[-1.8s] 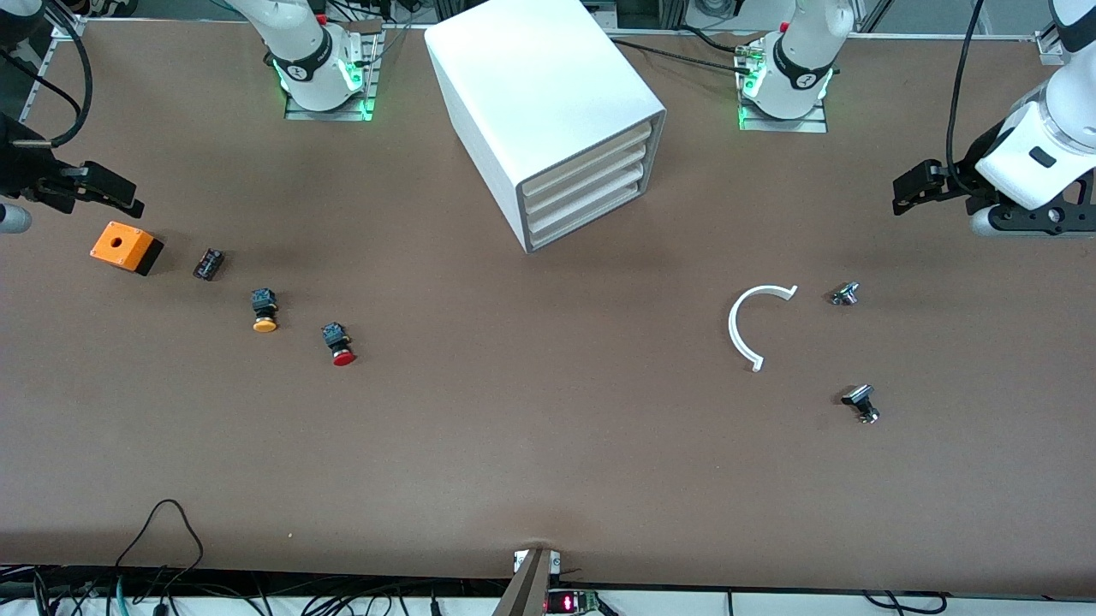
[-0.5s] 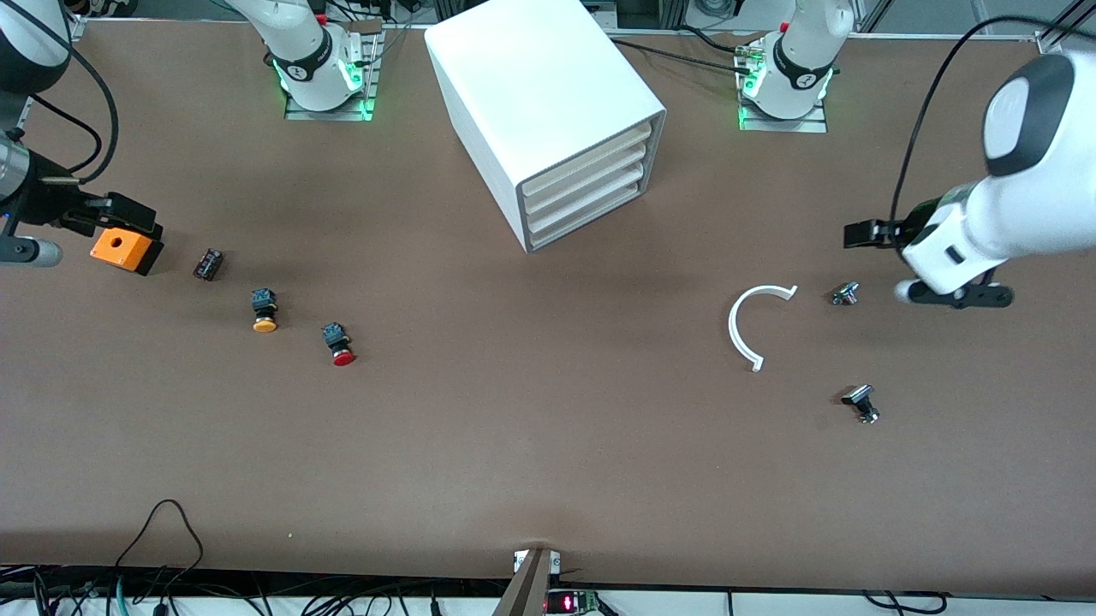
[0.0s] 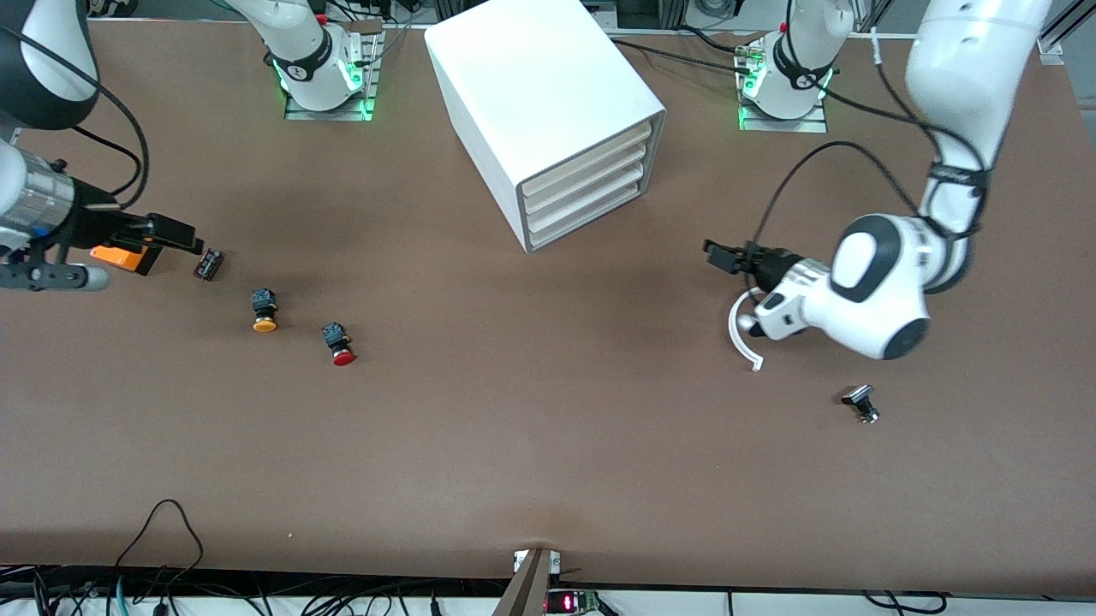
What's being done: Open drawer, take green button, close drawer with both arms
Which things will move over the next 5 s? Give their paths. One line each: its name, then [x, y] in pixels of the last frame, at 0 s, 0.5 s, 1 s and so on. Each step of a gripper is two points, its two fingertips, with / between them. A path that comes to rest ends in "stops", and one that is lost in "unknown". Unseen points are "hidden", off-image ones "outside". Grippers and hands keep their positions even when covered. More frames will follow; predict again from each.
white bottom drawer: [557, 171] [557, 171] [557, 171] [592, 209] [611, 233] stops
robot's left gripper: [706, 244]/[744, 245] [613, 201]/[645, 207] [601, 181]/[629, 188] [645, 230]/[656, 233] [678, 275]/[701, 281] [821, 275]/[875, 299] [907, 203]/[978, 217] stops
robot's right gripper: [142, 247]/[198, 249] [226, 274]/[280, 268] [298, 306]/[351, 293] [374, 319]/[425, 299] [457, 304]/[498, 267] [562, 273]/[578, 225] [602, 263]/[596, 219] [615, 280]/[603, 240] [622, 273]/[608, 234] stops

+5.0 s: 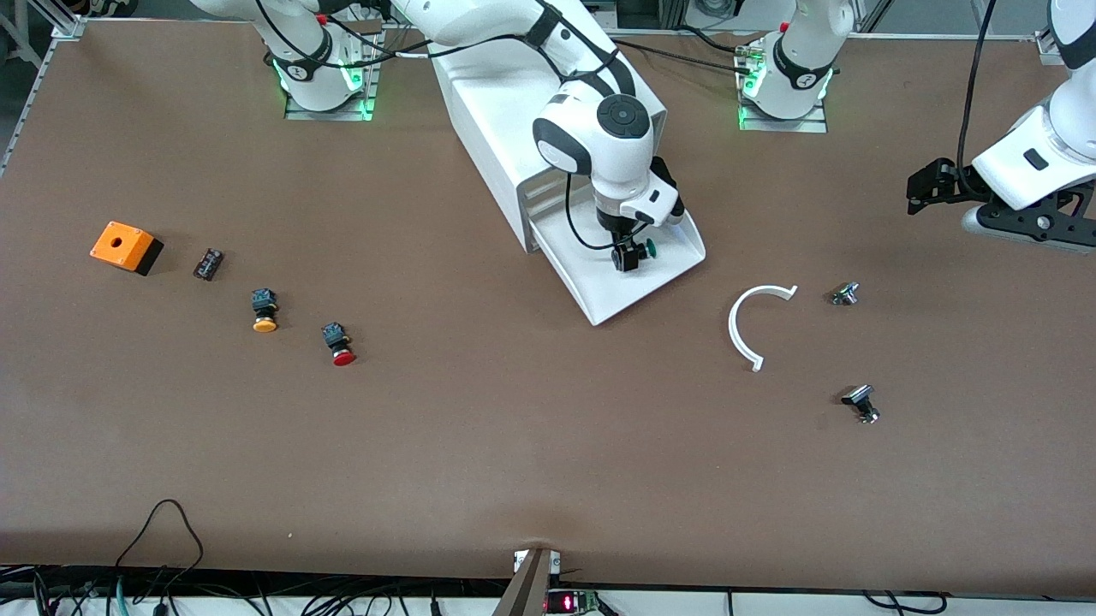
white bottom drawer: [613, 236] [613, 236] [613, 236] [613, 236] [613, 236] [613, 236] [612, 234] [601, 220] [581, 199] [562, 177] [557, 171]
green push button: [634, 253] [634, 253] [634, 253] [649, 243] [614, 272] [512, 319] [410, 336] [392, 311] stops
robot's left gripper: [912, 209]/[982, 221] [914, 210]/[983, 222] [913, 211]/[981, 223] [907, 217]/[974, 229] [870, 232]/[929, 245] [711, 296]/[758, 299] [662, 313]/[705, 306] [634, 278]/[675, 270] [589, 205]/[632, 204] [664, 274]/[708, 268] [842, 246]/[900, 248]
robot's right gripper: [623, 268]/[609, 230] [627, 269]/[617, 240] [627, 266]/[620, 250] [640, 256]/[636, 239] [605, 285]/[607, 266] [493, 326]/[507, 307] [383, 334]/[404, 323] [376, 307]/[397, 304] [372, 308]/[407, 308] [351, 303]/[401, 304] [301, 305]/[356, 315]

